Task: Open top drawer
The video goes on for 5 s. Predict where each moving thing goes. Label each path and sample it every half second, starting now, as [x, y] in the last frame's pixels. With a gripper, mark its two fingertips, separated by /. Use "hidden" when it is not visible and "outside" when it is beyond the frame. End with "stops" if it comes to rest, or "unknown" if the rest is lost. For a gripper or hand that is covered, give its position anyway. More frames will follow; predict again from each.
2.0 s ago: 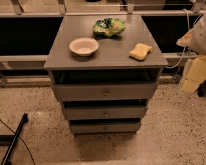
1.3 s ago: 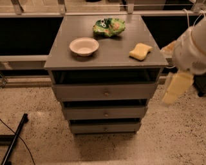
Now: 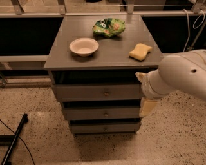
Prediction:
grey top drawer: [105, 86] [105, 86] [105, 86] [105, 86] [105, 86] [105, 86] [105, 86] [105, 86] [105, 87] [105, 89] [106, 90]
robot gripper: [136, 74]/[141, 116] [136, 73]/[142, 115] [133, 78]/[143, 116] [130, 84]/[141, 118] [128, 81]/[139, 112] [129, 79]/[137, 106] [130, 79]/[135, 102] [131, 80]/[135, 102] [132, 83]/[136, 106] [135, 88]/[140, 112] [137, 91]/[142, 115]

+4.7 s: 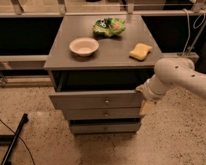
grey top drawer: [106, 90] [106, 90] [106, 91] [106, 91] [106, 91] [106, 91] [106, 91] [106, 92] [106, 95] [106, 99] [107, 102]
robot gripper: [136, 89]/[141, 114] [137, 92]/[142, 115] [138, 95]/[143, 116] [133, 84]/[140, 113] [130, 77]/[138, 110] [129, 83]/[136, 110] [128, 89]/[133, 111] [130, 92]/[135, 112] [132, 98]/[139, 119] [134, 104]/[143, 127] [139, 112]/[148, 132]

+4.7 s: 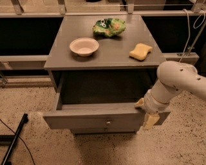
grey top drawer: [107, 100] [107, 104] [107, 105] [107, 105] [107, 105] [107, 105] [107, 105] [107, 105] [107, 106] [107, 107] [108, 108]
robot gripper: [135, 106]/[144, 129] [141, 114]/[150, 134] [143, 109]/[150, 127] [137, 101]/[143, 116] [122, 102]/[124, 105] [115, 107]/[117, 109] [108, 111]/[109, 113] [107, 112]/[109, 115] [108, 115]/[109, 118] [108, 119]/[110, 122] [108, 122]/[110, 125]

